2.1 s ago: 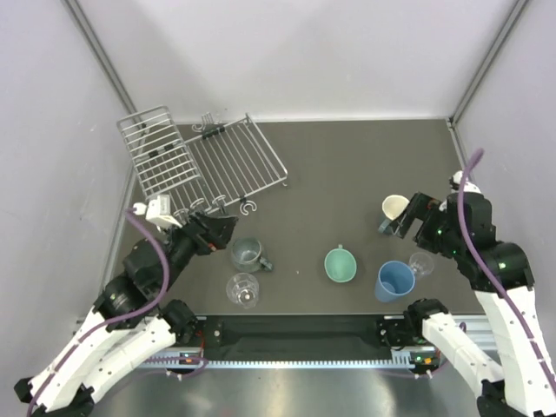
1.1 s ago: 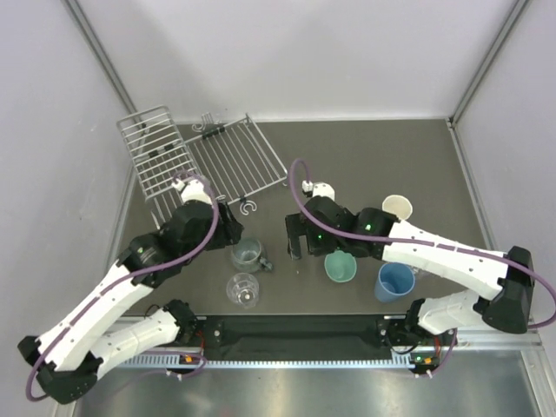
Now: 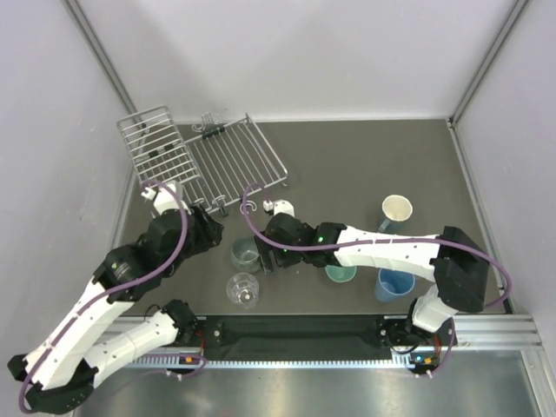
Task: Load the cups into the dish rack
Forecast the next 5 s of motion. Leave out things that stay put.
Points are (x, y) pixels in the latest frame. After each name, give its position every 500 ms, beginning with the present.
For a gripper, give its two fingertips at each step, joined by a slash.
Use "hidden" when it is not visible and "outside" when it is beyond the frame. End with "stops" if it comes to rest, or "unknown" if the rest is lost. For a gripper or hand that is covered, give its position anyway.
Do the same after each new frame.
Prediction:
round grey-green mug: (249, 255) (249, 255) (249, 255) (249, 255) (249, 255) (249, 255) (254, 234) (255, 215) (244, 211) (249, 209) (249, 208)
robot's left gripper: (205, 231)/(221, 226) (200, 233)/(211, 229) (189, 235)/(198, 232) (201, 235)/(213, 231) (223, 235)/(236, 233) (228, 251)/(238, 250) (231, 254)/(233, 254) (235, 205)/(236, 205) (228, 210)/(229, 210) (233, 204)/(234, 204) (235, 204)/(236, 204)
robot's right gripper: (262, 264)/(286, 254) (248, 243)/(267, 234) (250, 251)/(265, 241) (248, 248)/(273, 235) (293, 240)/(321, 235) (301, 245)/(328, 240) (298, 252)/(324, 247) (291, 249)/(318, 246) (278, 241)/(288, 244) (257, 241)/(261, 248) (249, 232)/(250, 239)

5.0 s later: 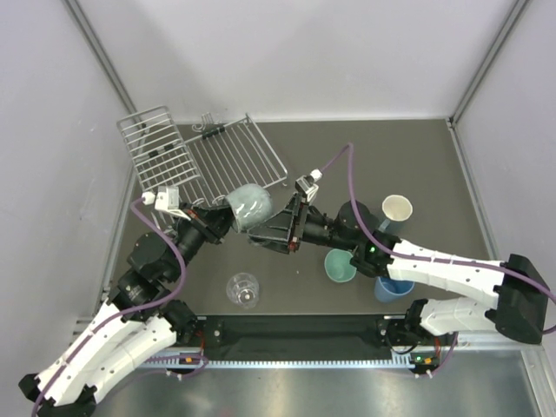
round grey-green mug: (249, 208) (255, 210) (264, 211) (251, 186) (237, 166) (226, 157) (220, 164) (215, 166) (212, 168) stops
robot's left gripper: (235, 204)/(236, 204) (228, 205)/(239, 204) (191, 226)/(208, 218) (173, 233)/(190, 227) (171, 237)/(187, 235) (164, 241)/(180, 239) stops
robot's right gripper: (248, 232)/(250, 239) (245, 237)/(246, 239) (274, 250)/(276, 251) (257, 207)/(261, 206) (241, 176)/(245, 174) (241, 177)/(244, 175) (232, 183)/(235, 181) (227, 186)/(230, 184) (224, 183)/(226, 182) (217, 179)/(221, 176) (217, 182)/(225, 177)

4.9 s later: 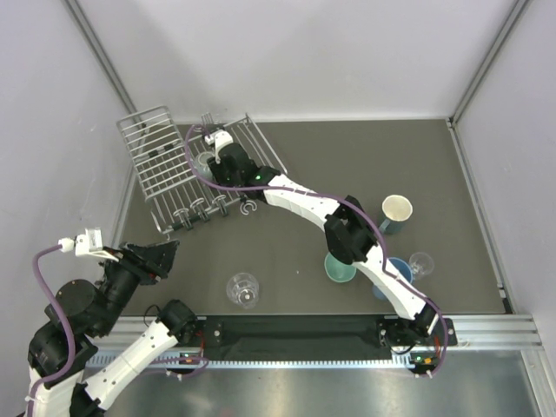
tall teal mug with cream interior: (394, 214) (394, 214) (394, 214) (394, 214) (394, 214) (394, 214) (394, 214) (391, 212) (379, 209) (346, 218) (319, 217)
robot's left gripper: (161, 242)/(177, 239) (177, 242)/(192, 239) (206, 247)/(220, 245) (228, 252)/(242, 251) (236, 254)/(250, 254) (236, 253)/(249, 252) (237, 254)/(251, 254) (237, 253)/(252, 253) (246, 229)/(263, 231) (274, 210)/(284, 225) (278, 211)/(276, 235)
robot's right gripper: (215, 179)/(222, 174) (218, 172)/(229, 167) (281, 181)/(297, 178) (348, 208)/(365, 210) (375, 213)/(391, 219) (403, 212)/(417, 221) (402, 213)/(415, 221) (405, 217)/(406, 218) (390, 203)/(391, 204) (348, 179)/(349, 178) (326, 205)/(326, 205)

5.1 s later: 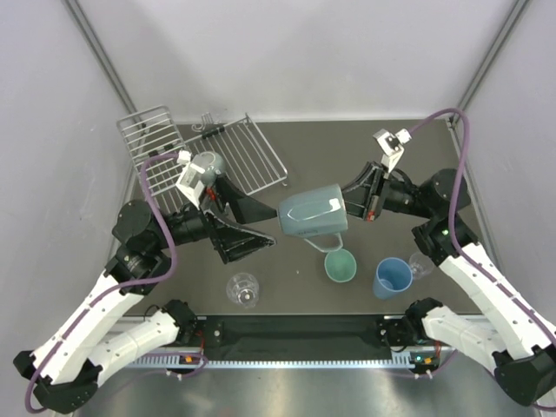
tall teal mug with cream interior: (314, 214) (306, 213) (298, 214) (287, 212) (280, 210) (279, 208) (279, 205) (267, 163) (259, 153) (255, 150) (247, 150)
robot's left gripper: (276, 212)/(275, 237) (262, 202)/(264, 227) (270, 200)/(271, 222) (274, 199)/(274, 218) (277, 200)/(277, 217) (278, 198)/(280, 211) (274, 199)/(282, 207) (247, 159)/(274, 162) (244, 146)/(275, 144) (238, 144)/(264, 138) (234, 150)/(258, 145)
robot's right gripper: (321, 202)/(321, 201) (314, 201)/(314, 200) (304, 203)/(303, 203) (292, 201)/(292, 200) (286, 199)/(286, 199) (285, 196)/(285, 196) (297, 187)/(300, 181) (337, 202)/(352, 201) (354, 236)/(371, 234) (353, 242)/(370, 240) (351, 241)/(368, 239)

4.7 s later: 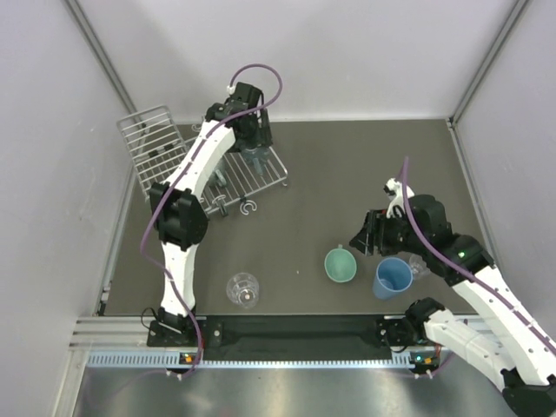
round grey-green mug: (209, 169) (209, 169) (208, 169) (200, 173) (197, 175) stops
tall teal mug with cream interior: (255, 150) (241, 149) (230, 154) (218, 154) (217, 152) (218, 149) stops
robot's left gripper: (240, 150)/(264, 145) (227, 149)/(251, 144) (218, 154)/(242, 149) (203, 155)/(227, 149) (204, 151)/(227, 145) (203, 151)/(225, 143) (202, 151)/(223, 142) (202, 150)/(224, 141) (200, 145)/(225, 135) (201, 142)/(225, 131) (212, 121)/(241, 109)
robot's right gripper: (351, 242)/(368, 240) (350, 242)/(367, 239) (348, 243)/(364, 241) (346, 244)/(362, 242) (345, 245)/(361, 242) (345, 245)/(362, 243) (345, 248)/(361, 246) stops

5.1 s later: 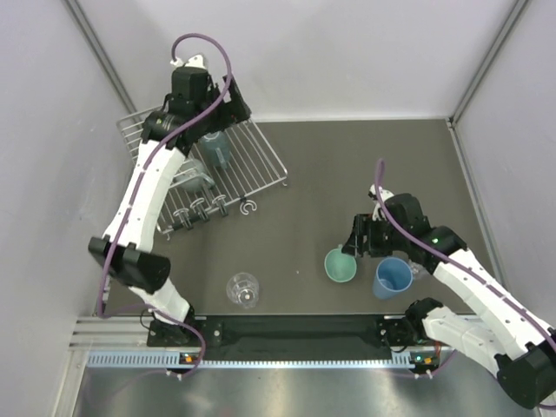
small mint green cup: (341, 265) (341, 265) (341, 265) (339, 265) (329, 265) (315, 265) (316, 265) (316, 264) (312, 256) (298, 228) (283, 213)
robot's left gripper: (217, 123)/(246, 111) (246, 184)/(267, 178) (255, 213)/(271, 211) (254, 231)/(268, 230) (257, 248)/(270, 245) (270, 265)/(283, 263) (292, 268)/(306, 267) (300, 268)/(312, 268) (303, 261)/(303, 261) (289, 215)/(289, 215) (264, 202)/(264, 202)
robot's right gripper: (344, 249)/(361, 249) (335, 259)/(353, 259) (347, 258)/(363, 259) (345, 259)/(361, 259) (331, 261)/(343, 262) (313, 263)/(330, 264) (335, 251)/(357, 254) (346, 255)/(369, 257) (343, 260)/(367, 262) (335, 257)/(356, 260) (299, 261)/(312, 265)

